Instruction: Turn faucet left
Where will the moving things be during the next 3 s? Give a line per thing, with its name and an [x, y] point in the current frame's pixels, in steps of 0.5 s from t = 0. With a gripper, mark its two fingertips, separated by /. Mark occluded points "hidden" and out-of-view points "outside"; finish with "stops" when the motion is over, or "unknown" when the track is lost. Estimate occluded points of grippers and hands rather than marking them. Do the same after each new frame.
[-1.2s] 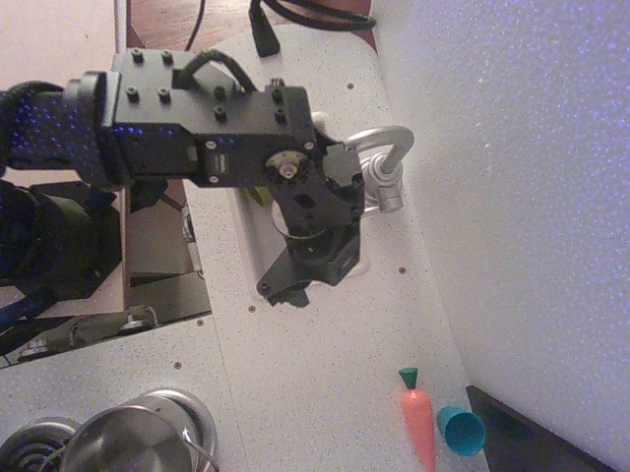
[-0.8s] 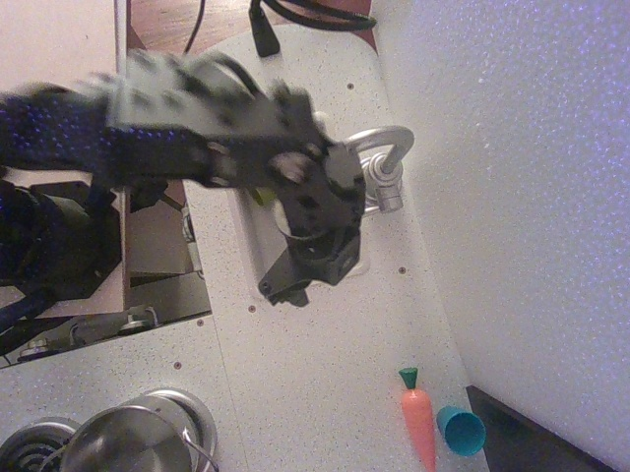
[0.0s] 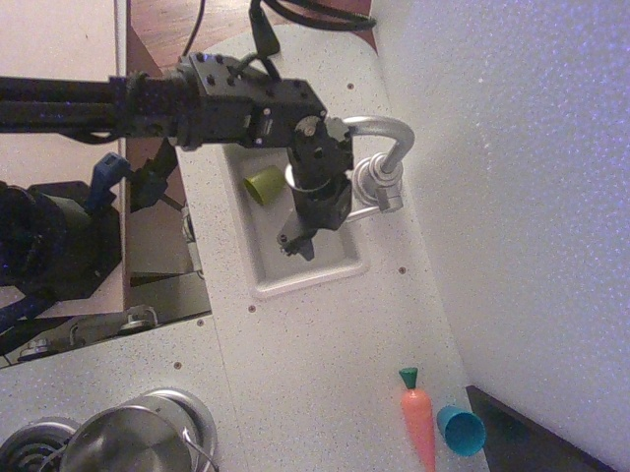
silver faucet: [372, 165] [376, 157] [381, 147] stops
black robot gripper: [310, 259]/[340, 216] [310, 222]/[339, 181] [331, 183]/[358, 145] [345, 199]/[374, 160] [316, 248]/[356, 206] [265, 309]/[318, 260] [268, 310]/[321, 259]

